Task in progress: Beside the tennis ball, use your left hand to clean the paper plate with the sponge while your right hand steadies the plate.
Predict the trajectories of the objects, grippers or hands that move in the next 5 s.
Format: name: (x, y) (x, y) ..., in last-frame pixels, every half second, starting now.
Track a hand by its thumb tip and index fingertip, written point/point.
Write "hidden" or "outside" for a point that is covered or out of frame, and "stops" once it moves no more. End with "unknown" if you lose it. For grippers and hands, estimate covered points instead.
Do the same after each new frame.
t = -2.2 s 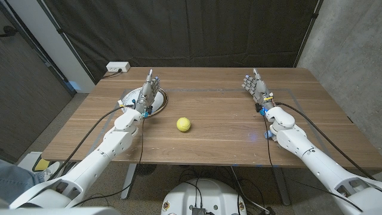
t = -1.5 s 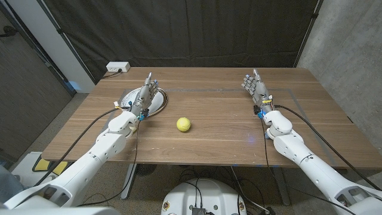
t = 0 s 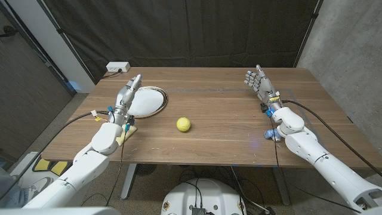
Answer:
left robot hand: (141, 75)/(137, 77) (135, 81)/(132, 80) (130, 87)/(127, 83) (126, 94)/(119, 87) (121, 102)/(111, 93) (119, 107)/(107, 97) (122, 112)/(110, 100) (125, 119)/(115, 103) (124, 126)/(119, 107) (123, 129)/(122, 108) (123, 131)/(125, 109)
right robot hand: (257, 65)/(248, 72) (259, 67)/(249, 73) (259, 66)/(250, 72) (256, 65)/(247, 71) (251, 64)/(242, 71) (246, 64)/(238, 71) (242, 64)/(235, 71) (239, 65)/(232, 72) (237, 65)/(230, 73) stops

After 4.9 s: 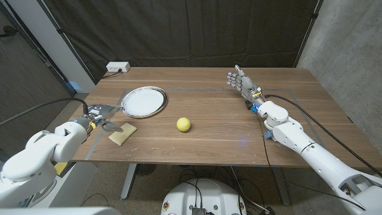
yellow sponge: (123, 134) (123, 134) (123, 134) (123, 134) (123, 134) (122, 135) (122, 136) (122, 135) (122, 133) (123, 128) (125, 115)
left robot hand: (122, 131)/(124, 108) (122, 134)/(126, 112) (122, 138)/(127, 117) (123, 140)/(127, 121) (125, 140)/(130, 122) (126, 141)/(132, 124) (128, 142)/(133, 126) (129, 139)/(135, 126) (130, 135)/(136, 125) (130, 129)/(136, 120) (132, 117)/(137, 107)

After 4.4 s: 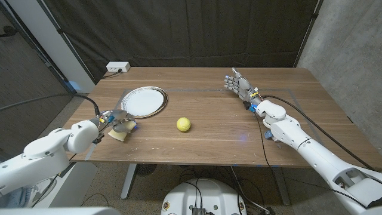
yellow sponge: (122, 130) (124, 117) (126, 105) (130, 98) (135, 95) (138, 97) (140, 98) (142, 101) stops
left robot hand: (130, 132)/(135, 122) (132, 119)/(137, 109) (133, 106)/(139, 96) (137, 101)/(143, 91) (141, 99)/(147, 89) (144, 100)/(148, 90) (147, 100)/(150, 91) (146, 101)/(151, 91) (147, 102)/(150, 93) (143, 100)/(147, 94) (142, 103)/(146, 97)

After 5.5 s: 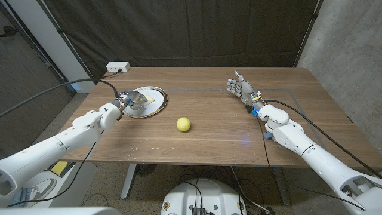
right robot hand: (235, 72)/(229, 79) (235, 72)/(228, 81) (227, 70)/(220, 77) (213, 68)/(206, 74) (195, 72)/(191, 75) (181, 76)/(178, 77) (168, 86)/(167, 82) (158, 94)/(157, 87) (153, 105)/(151, 96) (149, 112)/(149, 102) (152, 114)/(154, 104)

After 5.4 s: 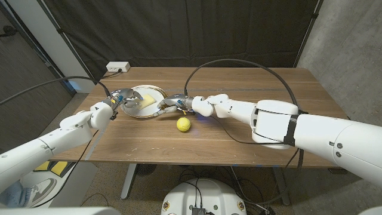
yellow sponge: (145, 102) (145, 106) (144, 108) (143, 108) (143, 107) (142, 107) (130, 108) (133, 105) (147, 102) (144, 105) (141, 107)
white paper plate with metallic rim: (143, 101) (143, 105) (143, 107) (142, 107) (142, 107) (143, 107) (142, 106) (144, 107) stops
left robot hand: (140, 105)/(143, 99) (142, 105)/(145, 100) (145, 106)/(147, 101) (142, 108)/(145, 104) (141, 112)/(143, 107) (141, 112)/(144, 108) (128, 113)/(131, 108) (132, 110)/(135, 104) (146, 106)/(148, 102) (143, 109)/(145, 104) (140, 112)/(142, 107)
right robot hand: (154, 115)/(158, 106) (155, 118)/(158, 109) (156, 120)/(157, 110) (155, 121)/(156, 110) (155, 121)/(156, 110) (156, 119)/(156, 110) (156, 120)/(157, 110) stops

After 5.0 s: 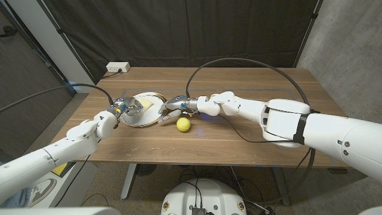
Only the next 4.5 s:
yellow sponge: (141, 107) (138, 107) (144, 105) (150, 104) (144, 106) (138, 108) (140, 107) (150, 106) (148, 106) (145, 107)
left robot hand: (140, 112)/(143, 107) (138, 112)/(140, 107) (143, 110)/(146, 105) (149, 109)/(151, 104) (143, 111)/(146, 106) (136, 112)/(140, 107) (138, 111)/(141, 106) (148, 110)/(150, 105) (147, 111)/(150, 106) (143, 112)/(146, 107)

